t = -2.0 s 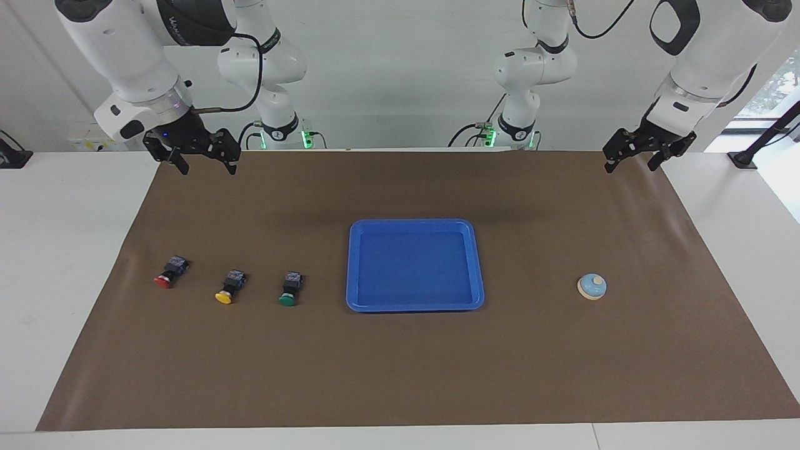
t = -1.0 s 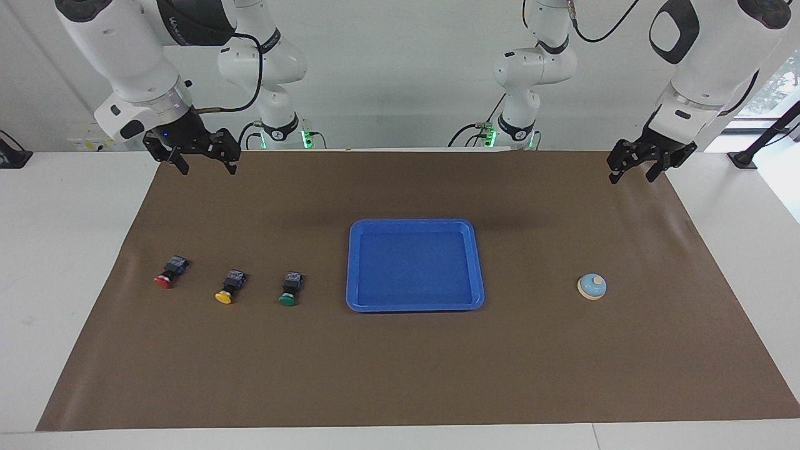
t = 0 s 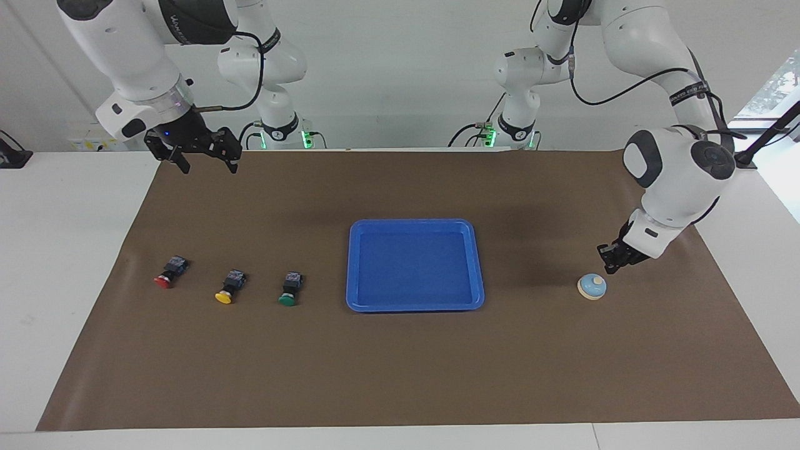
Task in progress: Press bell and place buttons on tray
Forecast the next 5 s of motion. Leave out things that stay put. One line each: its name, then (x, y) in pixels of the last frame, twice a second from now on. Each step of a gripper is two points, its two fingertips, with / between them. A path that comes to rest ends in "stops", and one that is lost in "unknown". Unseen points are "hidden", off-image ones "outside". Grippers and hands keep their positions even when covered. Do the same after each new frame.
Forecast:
green push button: (290, 289) (290, 289) (290, 289) (290, 289) (290, 289) (290, 289) (290, 289) (290, 289) (290, 289) (289, 289) (308, 275)
robot's left gripper: (613, 269)/(614, 269) (602, 283)/(603, 283) (602, 283)/(602, 283) (617, 228)/(638, 226) (619, 157)/(660, 154) (616, 165)/(656, 162) (613, 163)/(653, 160) stops
robot's right gripper: (188, 169)/(232, 169) (190, 169)/(234, 169) (187, 169)/(231, 169) (187, 169)/(231, 169) (200, 195)/(243, 196) (240, 249)/(279, 252) (263, 273)/(298, 276) (267, 284)/(302, 286) (274, 285)/(306, 286) (283, 287)/(298, 287) (290, 276)/(306, 276)

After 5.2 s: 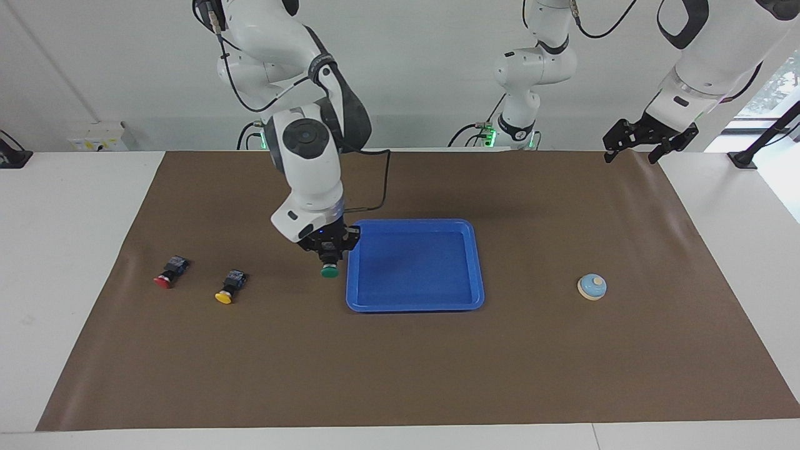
green push button: (330, 260) (375, 257) (379, 267) stops
yellow push button: (230, 286) (230, 286) (230, 286) (230, 286) (230, 286) (230, 286) (230, 286) (230, 286) (230, 286) (243, 283) (299, 269)
robot's right gripper: (320, 258)/(337, 258) (367, 256)/(383, 256) (371, 267)/(386, 267) (369, 267)/(388, 266) (328, 263)/(364, 266) (234, 266)/(272, 274) (200, 271)/(233, 283) (213, 276)/(245, 286) (225, 282)/(242, 287) (234, 282)/(248, 286) (285, 263)/(302, 266)

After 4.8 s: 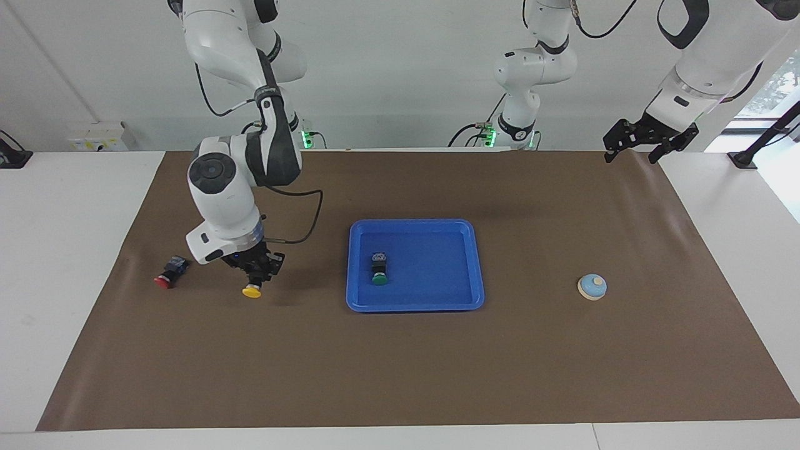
yellow push button: (256, 280) (348, 257) (406, 252) (408, 260) (410, 267) stops
robot's right gripper: (252, 274)/(268, 277) (345, 250)/(361, 253) (400, 249)/(416, 251) (402, 261)/(416, 263) (397, 260)/(423, 262) (364, 257)/(400, 265) (239, 257)/(278, 269) (152, 267)/(189, 276) (150, 274)/(184, 282) (156, 273)/(188, 282) (166, 275)/(186, 281)

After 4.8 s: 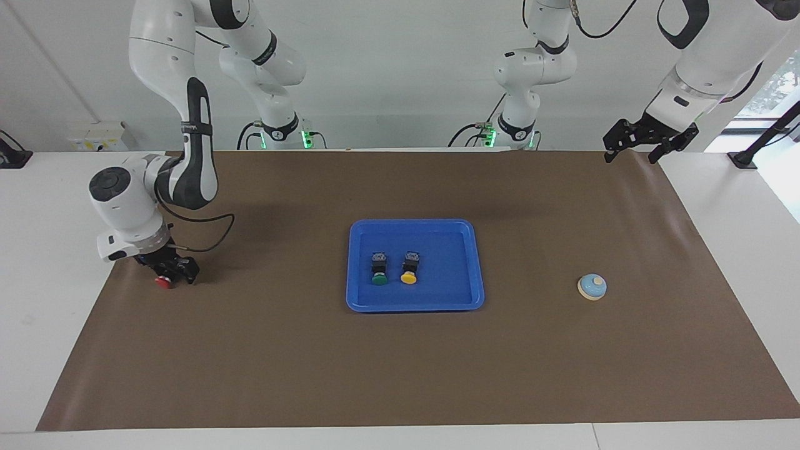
red push button: (172, 273) (179, 275) (226, 268) (288, 258) (389, 241) (433, 240) (439, 246) stops
robot's right gripper: (161, 273)/(189, 281) (171, 277)/(185, 280) (186, 274)/(201, 277) (285, 261)/(301, 264) (391, 242)/(407, 244) (431, 244)/(445, 245) (431, 251)/(445, 252) (420, 244)/(450, 249) (350, 235)/(388, 246) (250, 234)/(294, 235) (186, 212)/(234, 212)

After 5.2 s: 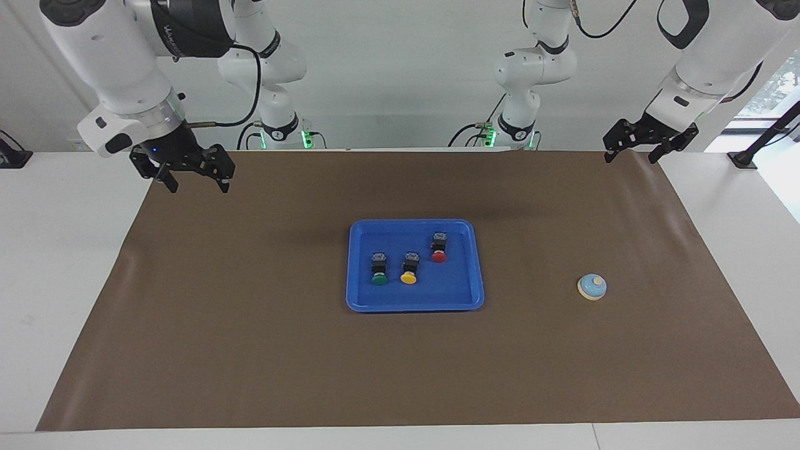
robot's left gripper: (612, 158)/(652, 158) (612, 158)/(652, 158) (612, 158)/(652, 157) (618, 181)/(633, 181) (611, 246)/(612, 246) (603, 269)/(603, 269) (600, 279)/(600, 279) (603, 276)/(603, 276) (629, 219)/(629, 219) (628, 176)/(636, 176) (616, 175)/(654, 173)
robot's right gripper: (176, 188)/(223, 188) (182, 165)/(228, 165) (179, 168)/(225, 169) stops

